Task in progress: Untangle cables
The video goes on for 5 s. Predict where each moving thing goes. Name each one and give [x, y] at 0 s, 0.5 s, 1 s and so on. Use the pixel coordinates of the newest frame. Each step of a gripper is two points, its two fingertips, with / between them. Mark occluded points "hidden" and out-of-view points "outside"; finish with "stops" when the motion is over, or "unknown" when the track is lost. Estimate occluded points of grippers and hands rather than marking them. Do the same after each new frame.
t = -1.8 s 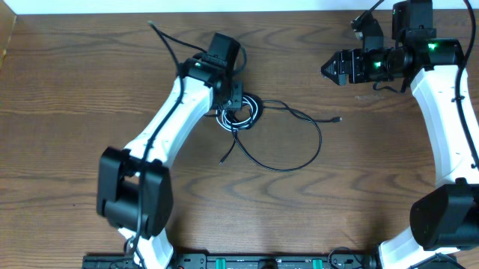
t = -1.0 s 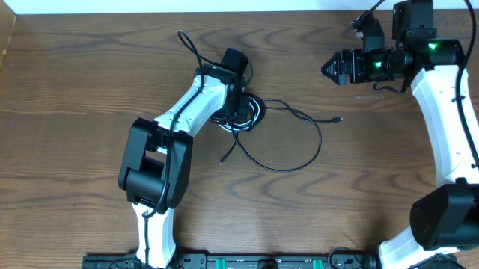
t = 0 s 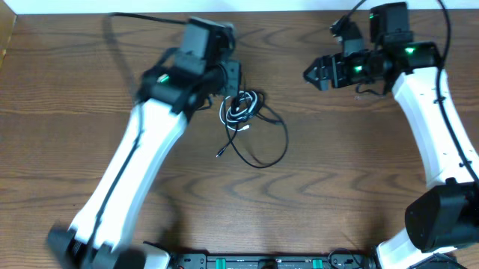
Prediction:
black cable: [253, 123] [245, 108] [251, 124] [273, 126] [271, 132] [271, 132] [271, 132] [271, 132] [271, 132] [270, 132] [268, 124]
white cable: [238, 110] [240, 110] [240, 110] [238, 111] [239, 111] [239, 111] [239, 111] [240, 111] [241, 111] [240, 107] [242, 98]
robot's left gripper: [231, 68]/[232, 68] [215, 48]/[217, 49] [249, 87]/[251, 87] [320, 110]/[345, 121] [267, 98]/[300, 107] [240, 96]/[261, 100] [242, 107]/[257, 110] [243, 112]/[253, 114] [246, 113]/[251, 114] [248, 109]/[249, 110] [255, 63]/[257, 63]
robot's right gripper: [303, 76]/[328, 70] [278, 79]/[303, 73] [312, 66]/[340, 67] [349, 65]/[376, 71] [348, 66]/[375, 71] [340, 68]/[368, 72] [340, 68]/[368, 72] [340, 68]/[368, 72] [340, 68]/[368, 72] [334, 67]/[361, 71] [297, 64]/[319, 63]

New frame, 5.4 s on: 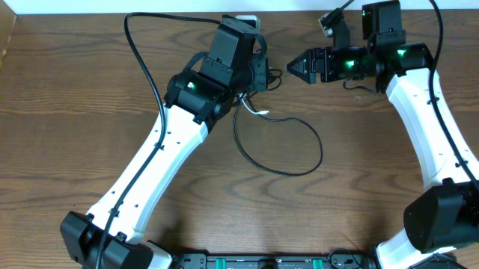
black cable: [266, 118] [264, 119] [263, 119] [267, 119] [273, 119] [274, 118] [281, 110] [269, 105] [267, 96] [270, 81] [274, 78]
white cable: [244, 91] [241, 93] [234, 98] [235, 103] [240, 106] [241, 107] [252, 109] [248, 127] [251, 119] [259, 103] [254, 101]
robot's left gripper: [257, 60]/[258, 61] [258, 59]/[259, 59] [261, 49]/[263, 49] [254, 54]/[256, 54] [256, 63]/[258, 63] [260, 66]/[261, 66] [274, 75]/[275, 75] [268, 80]/[270, 80] [253, 72]/[254, 72] [265, 47]/[267, 47] [271, 41]/[272, 41]
robot's right gripper: [289, 67]/[309, 64] [260, 65]/[274, 65] [256, 80]/[265, 83] [260, 75]/[270, 77] [273, 67]/[280, 64] [270, 70]/[273, 64] [266, 64]/[269, 63] [318, 54]/[319, 55] [347, 57]/[357, 61] [285, 61]/[296, 62] [266, 44]/[277, 48]

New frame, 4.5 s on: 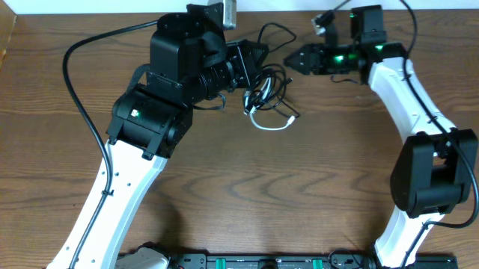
black cable: [271, 78] [274, 78] [275, 80] [268, 82] [257, 100] [261, 106] [276, 104] [281, 103] [281, 103] [283, 105] [282, 107]
white cable: [260, 102] [254, 101] [256, 101] [257, 103] [241, 112] [241, 113] [254, 108] [260, 106] [260, 106] [259, 108] [257, 111]
robot's left gripper: [266, 46]/[267, 46] [271, 41]/[273, 41] [273, 42]/[274, 42] [273, 44]/[274, 43] [237, 71]/[238, 70] [202, 81]/[203, 81] [225, 87]/[227, 87] [266, 107]/[285, 110] [266, 116]/[286, 121] [270, 117]/[289, 123] [275, 121]/[282, 124]
robot's right gripper: [282, 61]/[293, 62] [264, 44]/[275, 48] [233, 43]/[242, 49] [234, 62]/[235, 63] [302, 74]/[302, 74] [376, 77]/[376, 77] [379, 84]/[379, 84] [375, 87]/[375, 87] stops

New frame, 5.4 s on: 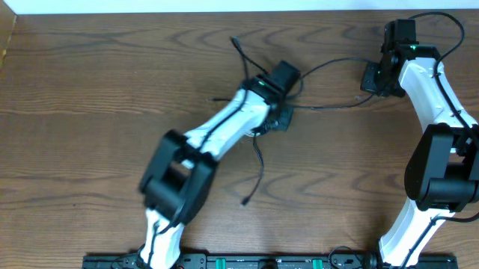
black cable: [281, 113] [278, 80] [275, 85] [272, 90] [272, 92] [273, 92] [272, 92] [269, 93] [268, 93] [266, 91] [264, 91]
white cable: [257, 120] [257, 88] [257, 91] [256, 93] [258, 96] [259, 96] [259, 95] [256, 96] [254, 94] stops
robot's left gripper: [275, 121]/[277, 122] [259, 74]/[260, 74] [254, 71]/[255, 71] [255, 72]/[256, 71] [262, 75]/[263, 74] [262, 75]/[263, 75] [262, 74]/[263, 74] [260, 73]/[261, 73] [258, 72]/[259, 72] stops
robot's right gripper: [374, 88]/[374, 88] [381, 90]/[381, 90] [353, 87]/[365, 89] [317, 70]/[331, 64] [270, 78]/[283, 62] [263, 80]/[274, 60] [261, 73]/[266, 60] [262, 70]/[262, 70] [283, 63]/[291, 59] [262, 57]/[276, 69] [252, 61]/[262, 78]

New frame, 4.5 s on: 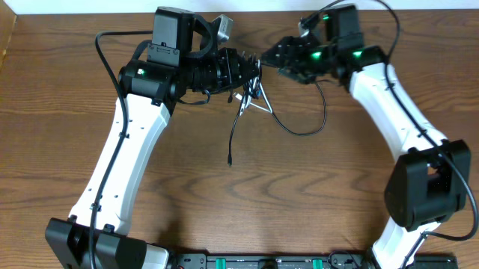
black cable: [266, 91] [264, 91] [263, 91] [268, 90] [272, 85] [281, 84] [282, 84] [275, 84] [275, 87] [280, 89] [283, 90]
white cable: [253, 93] [254, 92] [255, 92] [257, 93] [247, 98] [245, 110] [248, 115] [237, 113] [229, 109] [246, 109] [249, 104]
robot's left gripper: [256, 71]/[257, 71] [255, 71]/[256, 71] [255, 71]/[256, 71] [255, 71]/[256, 71] [237, 76]/[238, 76] [218, 77]/[220, 76] [217, 76]/[219, 76] [211, 75]/[213, 75] [221, 77]/[222, 76] [232, 75]/[234, 74] [251, 75]/[252, 75]
robot's right gripper: [262, 57]/[276, 69] [252, 61]/[262, 78] [250, 67]/[251, 68] [268, 78]/[268, 78] [322, 72]/[322, 72] [368, 84]/[368, 84] [386, 91]/[386, 91] [350, 92]/[369, 92] [307, 88]/[326, 83] [269, 95]/[283, 87] [276, 85]/[295, 82]

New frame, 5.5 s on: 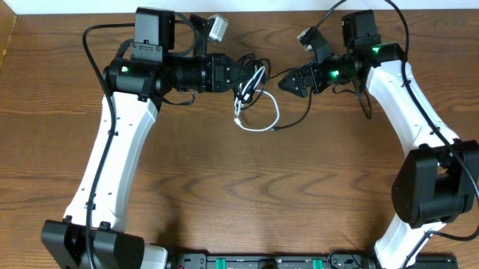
black cable: [284, 87] [286, 87] [281, 87] [277, 102] [272, 104] [268, 105] [271, 104] [281, 100] [288, 99] [294, 100] [296, 100]
white cable: [253, 101] [257, 102] [233, 103] [240, 120] [238, 119] [236, 118] [243, 113] [255, 105] [267, 103] [278, 105] [279, 103]
robot's left gripper: [251, 73]/[251, 73] [252, 73]/[253, 74] [234, 68]/[235, 67] [232, 83]/[233, 82] [227, 85]/[228, 83] [231, 86]/[232, 85] [217, 95]/[235, 81] [227, 98]/[245, 95] [255, 93]/[271, 95] [272, 94]/[283, 98] [280, 93]/[282, 94]
robot's right gripper: [279, 85]/[296, 73] [278, 92]/[290, 80] [277, 86]/[285, 79] [261, 92]/[270, 85] [247, 103]/[253, 90] [234, 104]/[238, 96] [243, 93]/[243, 92] [253, 84]/[253, 84] [273, 72]/[273, 72] stops

